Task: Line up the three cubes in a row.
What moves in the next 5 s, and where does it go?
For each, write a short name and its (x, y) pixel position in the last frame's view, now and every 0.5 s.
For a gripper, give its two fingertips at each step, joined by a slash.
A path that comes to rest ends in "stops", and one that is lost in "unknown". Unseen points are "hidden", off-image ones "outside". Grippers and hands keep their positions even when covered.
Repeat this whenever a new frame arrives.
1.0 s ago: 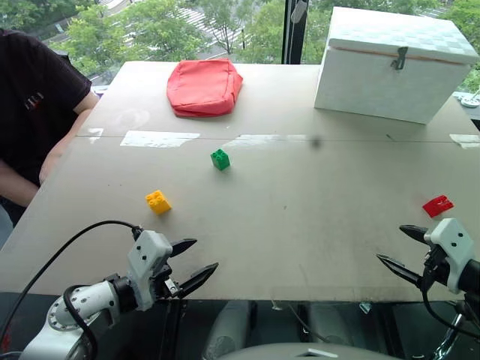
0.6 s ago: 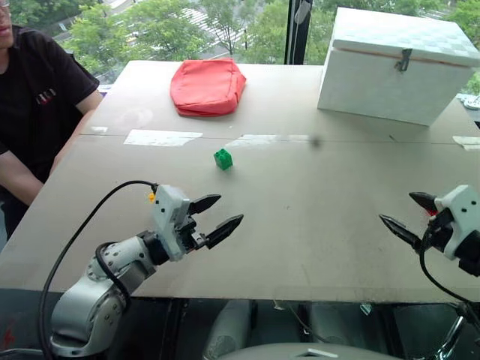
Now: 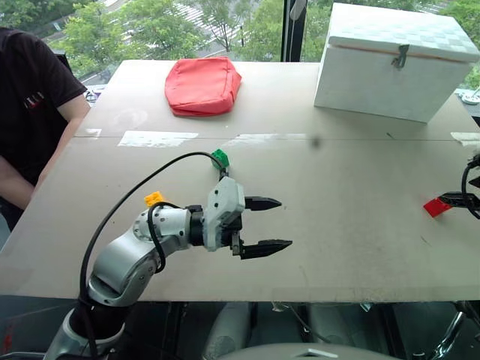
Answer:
red cube: (438, 206) (439, 205) (440, 204) (399, 196) (358, 187) (325, 182) (318, 187) (318, 185) (320, 185) stops
green cube: (220, 159) (220, 159) (220, 159) (218, 159) (217, 160) (215, 160) (215, 160) (215, 160) (217, 160) (219, 159) (234, 166)
left gripper: (282, 204)/(293, 242) (293, 204)/(307, 244) (296, 211)/(313, 248) (273, 208)/(289, 244) (249, 205)/(265, 239) (229, 203)/(245, 236) (230, 211)/(246, 243) (227, 204)/(244, 234) (211, 176)/(235, 193) (203, 152)/(227, 157) (227, 159)/(243, 171)
right gripper: (469, 182)/(438, 197) (445, 199)/(422, 211) (438, 199)/(418, 211) (397, 190)/(383, 204) (357, 181)/(349, 197) (325, 175)/(323, 192) (317, 178)/(318, 196) (311, 171)/(317, 202) (322, 161)/(318, 196) (342, 164)/(323, 204) (352, 175)/(329, 213)

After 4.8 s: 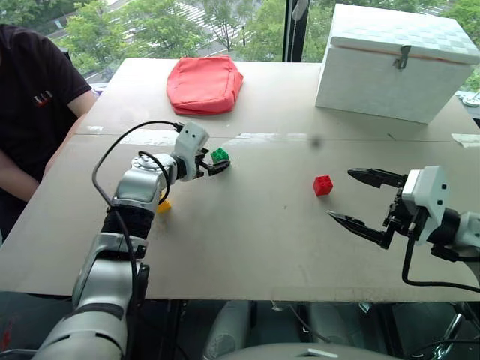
green cube: (221, 158) (254, 176) (273, 188) (280, 192) (277, 192) (279, 192) stops
yellow cube: (159, 202) hidden (159, 201) (159, 201) (153, 205) (155, 203) (158, 201) (155, 200) (212, 182) (229, 192) (238, 189)
left gripper: (209, 151)/(230, 162) (253, 171)/(262, 184) (276, 183)/(279, 198) (283, 186)/(285, 202) (245, 171)/(254, 192) (166, 181)/(190, 193) (137, 195)/(164, 197) (146, 196)/(168, 195) (218, 178)/(226, 191) (233, 185)/(238, 202) (241, 182)/(246, 200)
right gripper: (347, 172)/(326, 211) (358, 180)/(334, 216) (366, 192)/(341, 226) (369, 199)/(345, 234) (352, 186)/(335, 228) (324, 189)/(319, 240) (314, 196)/(315, 249) (316, 193)/(316, 245) (331, 193)/(318, 238) (351, 200)/(331, 239) (349, 202)/(329, 241)

